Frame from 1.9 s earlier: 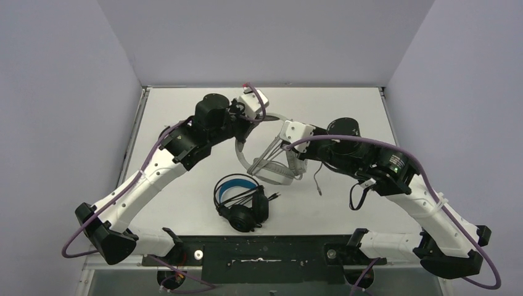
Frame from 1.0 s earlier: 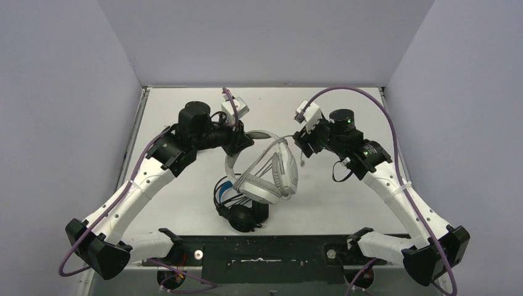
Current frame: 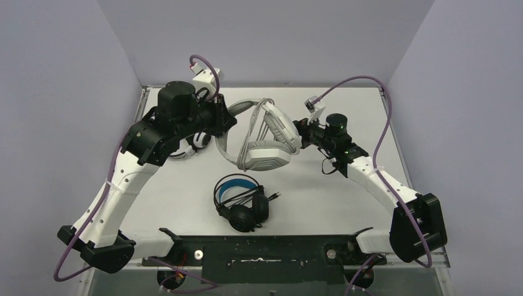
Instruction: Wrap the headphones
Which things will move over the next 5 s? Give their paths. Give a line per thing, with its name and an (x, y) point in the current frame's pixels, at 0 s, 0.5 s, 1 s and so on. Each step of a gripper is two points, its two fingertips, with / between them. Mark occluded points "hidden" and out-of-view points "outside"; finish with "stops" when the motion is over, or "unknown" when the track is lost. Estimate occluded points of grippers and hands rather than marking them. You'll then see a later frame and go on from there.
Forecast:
grey-white headphones: (259, 135) (257, 113) (258, 111) (259, 110) (260, 109) (257, 109) (256, 110) (255, 110) (256, 110) (256, 110) (255, 101)
robot's left gripper: (233, 119)/(236, 120) (227, 98)/(230, 98) (229, 96)/(232, 96) (229, 96)/(232, 96) (229, 94)/(232, 95) (225, 94)/(228, 94) (225, 94)/(228, 95) (225, 95)/(228, 95) (225, 95)/(228, 96) (226, 95)/(229, 96) (220, 93)/(223, 93)
robot's right gripper: (277, 138)/(292, 130) (272, 133)/(286, 124) (264, 134)/(276, 124) (266, 136)/(279, 127) (264, 138)/(273, 131) (265, 140)/(271, 136) (262, 143)/(270, 137) (264, 143)/(275, 134) (263, 141)/(272, 132) (263, 138)/(267, 133) (259, 137)/(260, 136)

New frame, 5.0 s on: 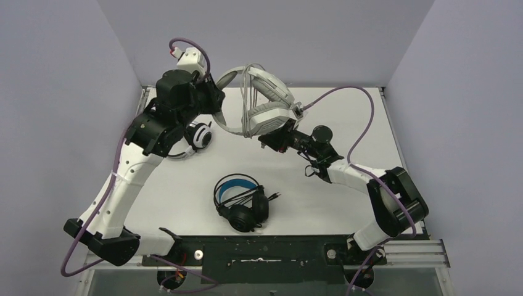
grey-white headphones: (255, 101) (253, 95) (260, 111) (267, 128) (269, 145) (273, 150) (273, 150) stops
robot's left gripper: (220, 93)/(223, 93) (217, 94)/(219, 93) (226, 110)/(229, 110) (238, 122)/(241, 122) (246, 141)/(249, 141) (249, 149)/(251, 149) stops
robot's right gripper: (259, 137)/(260, 136) (247, 150)/(248, 149) (254, 159)/(256, 158) (267, 161)/(269, 161) (277, 171)/(279, 171) (275, 186)/(277, 184) (279, 184)/(290, 172) (279, 193)/(285, 192) (285, 179)/(287, 179) (287, 177)/(293, 177) (307, 176)/(321, 180)

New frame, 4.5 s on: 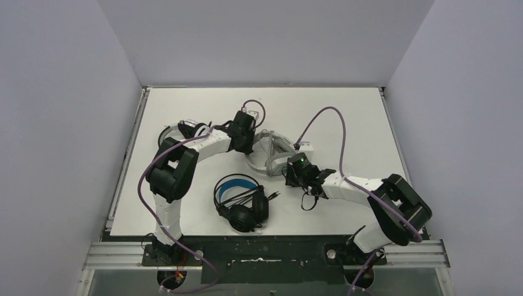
grey-white headphones: (272, 154) (272, 154) (273, 154) (273, 155) (273, 155) (272, 156) (273, 154) (269, 151) (263, 144) (263, 141) (265, 140)
robot's left gripper: (249, 151)/(251, 151) (249, 151)/(251, 152) (249, 153)/(251, 153) (249, 153)/(251, 153) (243, 155)/(250, 156) (246, 147)/(254, 149) (249, 152)/(251, 152) (243, 146)/(244, 147) (237, 137)/(239, 138) (237, 133)/(238, 134) (240, 134)/(241, 134)
robot's right gripper: (287, 177)/(294, 177) (308, 176)/(321, 180) (302, 176)/(305, 178) (295, 171)/(299, 173) (308, 169)/(319, 170) (302, 170)/(317, 171) (300, 172)/(313, 173) (301, 168)/(317, 169) (283, 171)/(299, 167) (286, 162)/(300, 160) (282, 154)/(295, 150)

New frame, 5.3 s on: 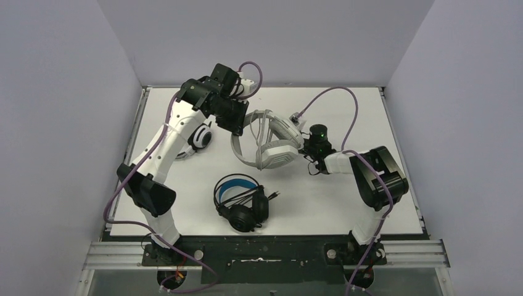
grey-white headphones: (266, 140) (268, 141) (269, 143) (267, 147) (267, 143) (269, 131) (271, 126) stops
robot's left gripper: (240, 133)/(242, 134) (242, 135)/(244, 136) (242, 135)/(244, 136) (240, 140)/(242, 141) (239, 139)/(240, 140) (240, 122)/(241, 123) (241, 118)/(243, 119) stops
robot's right gripper: (266, 152)/(277, 145) (251, 143)/(258, 134) (246, 140)/(252, 134) (268, 120)/(269, 120) (277, 118)/(278, 117) (260, 128)/(262, 128) (259, 134)/(261, 134) (259, 141)/(264, 141) (270, 148)/(282, 144) (267, 141)/(281, 133) (267, 142)/(277, 137)

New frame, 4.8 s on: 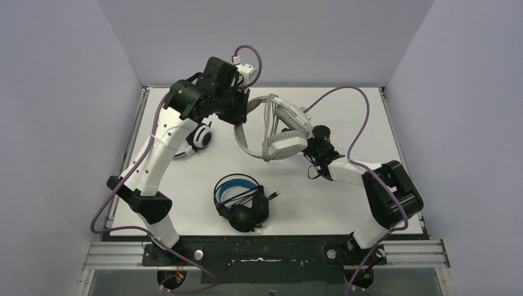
grey-white headphones: (274, 128) (274, 128) (274, 128) (274, 127) (272, 127) (271, 130) (270, 142) (269, 147) stops
robot's left gripper: (244, 120)/(246, 120) (244, 120)/(246, 120) (244, 120)/(246, 121) (245, 118)/(247, 119) (242, 119)/(244, 119) (244, 134)/(246, 134) (244, 145)/(245, 145) (244, 151)/(246, 151) stops
robot's right gripper: (267, 142)/(278, 136) (266, 142)/(274, 137) (266, 141)/(274, 137) (266, 138)/(268, 137) (275, 154)/(276, 154) (279, 163)/(279, 164) (281, 166)/(281, 167) (277, 168)/(277, 169) (276, 163)/(277, 165) (272, 163)/(273, 165) (269, 160)/(272, 163)

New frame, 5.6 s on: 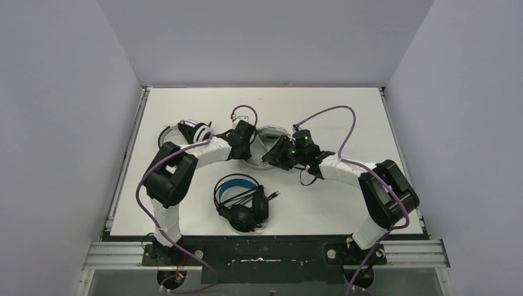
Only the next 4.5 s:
robot's left gripper: (241, 156)/(246, 156) (238, 161)/(250, 161) (255, 168)/(264, 169) (264, 166)/(267, 166) stops
robot's right gripper: (263, 158)/(269, 162) (266, 159)/(270, 161) (265, 158)/(269, 161) (264, 158)/(268, 161) (274, 150)/(281, 151) (273, 161)/(275, 153) (266, 162)/(266, 155) (267, 163)/(266, 156) (265, 163)/(264, 155) (268, 160)/(268, 152)

